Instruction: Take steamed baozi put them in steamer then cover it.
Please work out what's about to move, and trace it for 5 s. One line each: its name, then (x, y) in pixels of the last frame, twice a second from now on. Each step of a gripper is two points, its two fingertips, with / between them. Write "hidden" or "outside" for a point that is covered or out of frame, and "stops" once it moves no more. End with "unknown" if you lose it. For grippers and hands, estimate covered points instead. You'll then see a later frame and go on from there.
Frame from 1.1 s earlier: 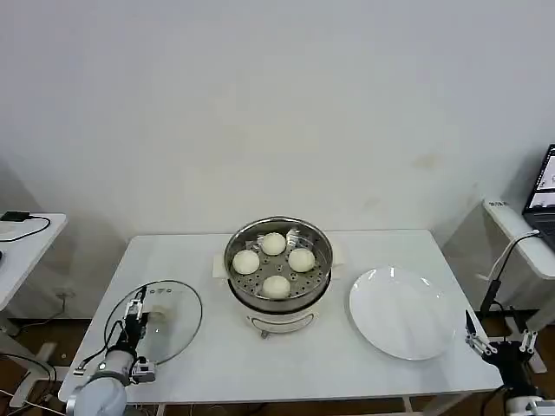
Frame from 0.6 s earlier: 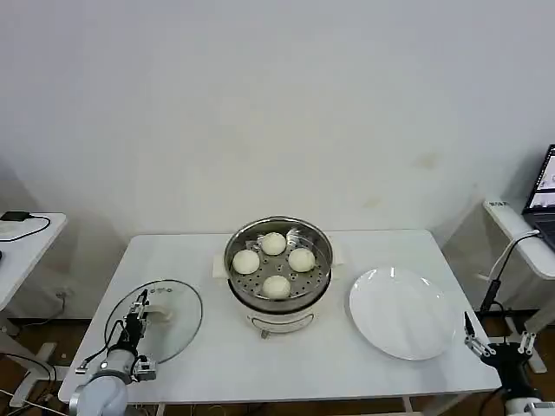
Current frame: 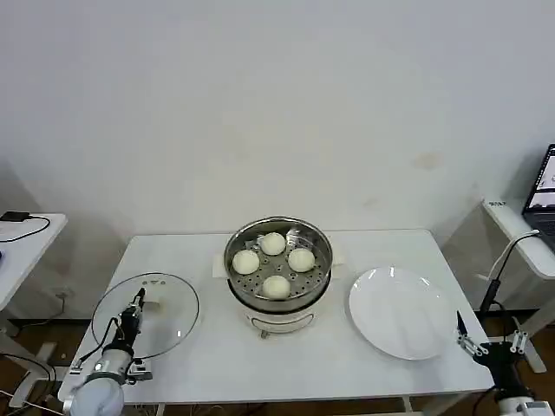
glass lid with cream handle: (145, 315) (138, 287) (165, 252) (225, 238) (267, 246) (279, 251) stops
robot's left gripper: (149, 291)/(149, 291) (131, 261)/(131, 261) (155, 223)/(155, 223) (222, 209)/(222, 209) (270, 219)/(270, 219) (283, 223)/(283, 223) (281, 226)/(281, 226) (280, 227)/(280, 227) (278, 216)/(280, 238) (276, 214)/(278, 237) (276, 219)/(281, 242)
robot's right gripper: (461, 307)/(500, 304) (450, 306)/(487, 301) (440, 306)/(476, 302) (434, 306)/(469, 303) (430, 309)/(464, 306) (427, 312)/(461, 308) (423, 314)/(456, 309) (421, 315)/(454, 311) (418, 316)/(451, 311) (416, 317)/(448, 312) (412, 318)/(445, 313)

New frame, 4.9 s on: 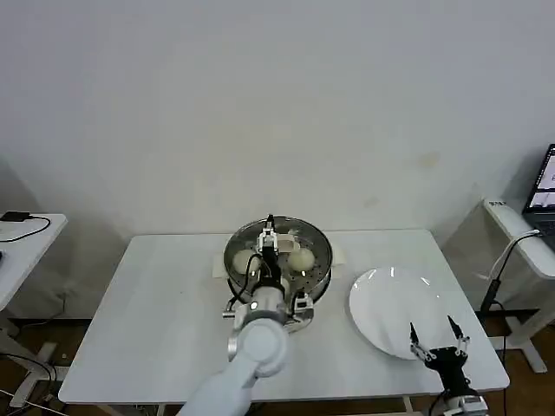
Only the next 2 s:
robot's left gripper: (277, 217)/(282, 240) (260, 233)/(276, 255) (174, 268)/(210, 276) (123, 320)/(160, 320) (115, 337)/(153, 335)
robot's right gripper: (413, 318)/(446, 313) (410, 320)/(443, 314) (408, 323)/(440, 317) (401, 327)/(433, 321) (395, 331)/(427, 325)

